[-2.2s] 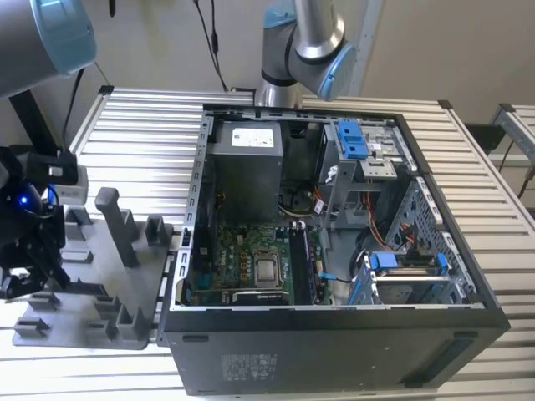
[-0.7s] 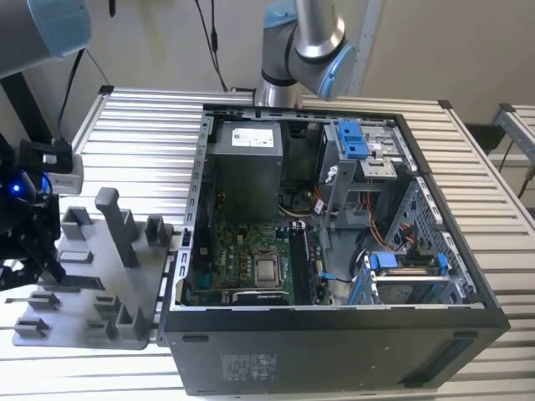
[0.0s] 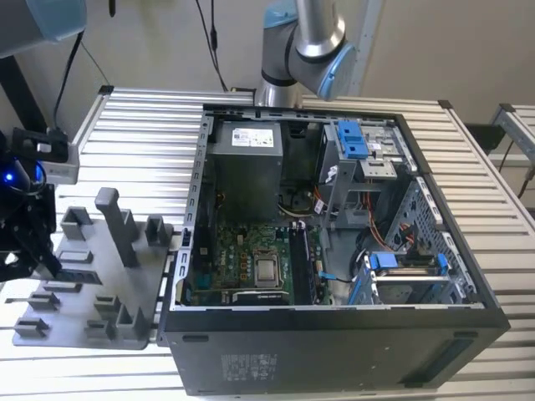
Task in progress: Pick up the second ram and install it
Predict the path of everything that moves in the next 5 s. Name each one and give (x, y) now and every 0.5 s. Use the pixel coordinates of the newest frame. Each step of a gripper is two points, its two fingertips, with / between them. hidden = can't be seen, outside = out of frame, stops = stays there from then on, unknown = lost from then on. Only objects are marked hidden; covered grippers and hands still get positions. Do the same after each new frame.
RAM stick: (52, 275) (49, 271) (47, 268) (46, 267) (46, 265) (45, 264) (43, 262) (40, 259) (38, 255) (36, 252) (33, 249)
black robot gripper: (47, 277)/(53, 272) (44, 273)/(51, 268) (42, 270)/(49, 265) (41, 269)/(48, 264) (40, 267)/(47, 262) (40, 266)/(46, 261) (38, 264)/(45, 259) (35, 260)/(43, 255) (33, 257)/(40, 252) (30, 253)/(38, 248) (28, 250)/(36, 245)

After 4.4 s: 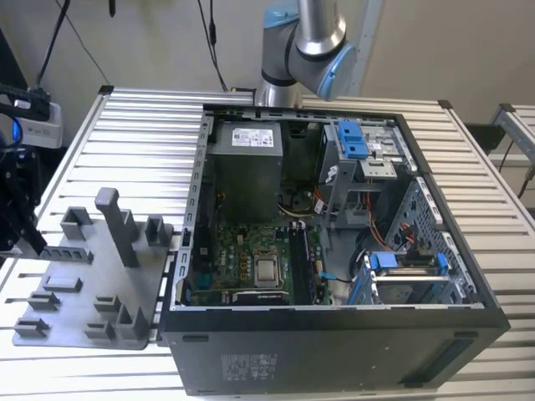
RAM stick: (36, 252) (34, 249) (31, 245) (28, 241) (24, 234) (19, 227) (14, 219) (9, 211) (6, 204) (2, 196) (0, 191)
black robot gripper: (30, 254)/(38, 249) (28, 251)/(36, 246) (25, 247)/(34, 242) (22, 242)/(31, 237) (18, 235)/(26, 230) (12, 227)/(20, 223) (7, 219)/(15, 215) (2, 211)/(9, 207) outside outside outside

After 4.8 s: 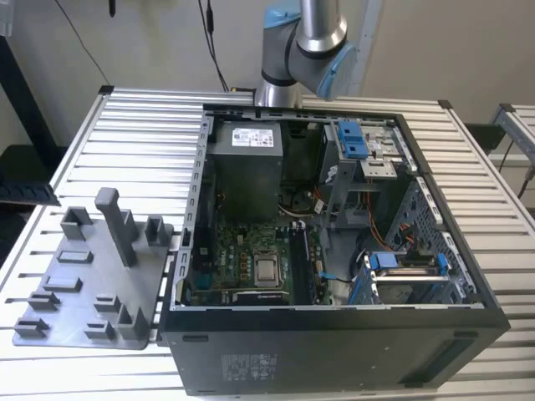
RAM stick: (0, 191) (1, 191) (2, 190) (2, 189) (3, 188) (7, 188) (15, 188) (24, 187) (34, 187) (42, 187) (50, 186)
black robot gripper: outside outside outside outside (0, 187)/(3, 182) (1, 187)/(7, 182) (7, 187)/(14, 182) (15, 186)/(23, 181) (25, 186)/(32, 181) (33, 186)/(41, 181) (41, 185)/(48, 180)

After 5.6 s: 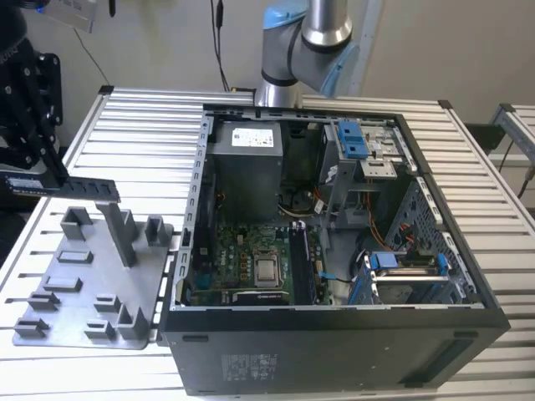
RAM stick: (60, 186) (68, 186) (76, 186) (85, 186) (93, 186) (102, 186) (110, 186) (118, 186) (125, 186) (131, 186) (140, 186)
black robot gripper: (51, 185)/(59, 180) (59, 185)/(66, 180) (67, 185)/(74, 180) (76, 185)/(82, 180) (85, 185)/(91, 180) (93, 185)/(99, 180) (102, 185)/(108, 180) (110, 185)/(115, 180) (116, 185)/(122, 180) (123, 185)/(128, 180) (132, 185)/(137, 180)

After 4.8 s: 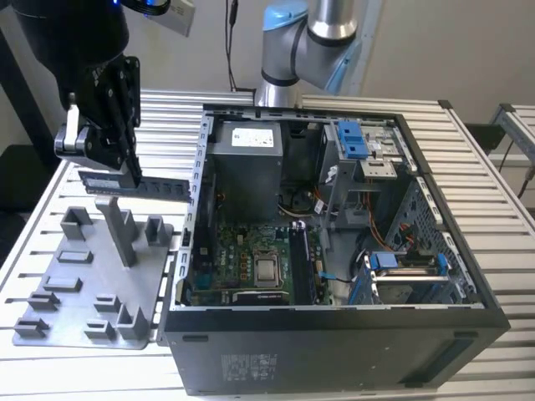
RAM stick: (135, 186) (147, 186) (158, 186) (170, 186) (183, 186) (196, 186) (208, 186) (220, 186) (234, 186) (250, 186) (265, 186)
black robot gripper: (127, 185)/(132, 180) (140, 185)/(144, 180) (152, 185)/(156, 180) (165, 185)/(168, 180) (178, 185)/(181, 180) (190, 185)/(193, 180) (202, 185)/(204, 180) (215, 185)/(217, 180) (230, 185)/(231, 180) (246, 185)/(247, 180) (262, 185)/(263, 180)

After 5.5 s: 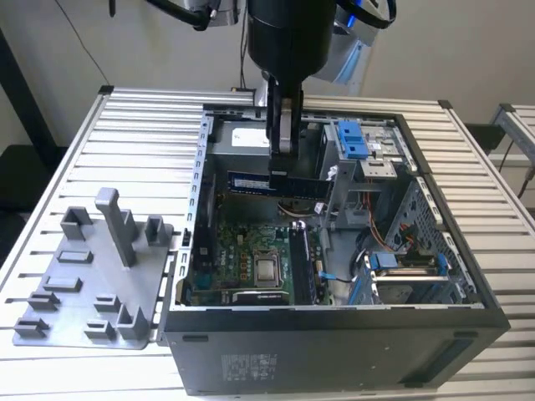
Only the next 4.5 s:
RAM stick: (279, 186) (293, 186) (307, 186) (319, 186) (330, 186) (332, 186) (333, 184) (332, 177) (331, 170) (330, 163)
black robot gripper: (278, 185)/(278, 180) (293, 185)/(292, 180) (307, 185)/(305, 180) (320, 185)/(317, 180) (332, 185)/(329, 180) (336, 185)/(332, 180) (337, 183)/(334, 178) (336, 176)/(332, 171) (334, 169)/(331, 164) (333, 163)/(330, 158)

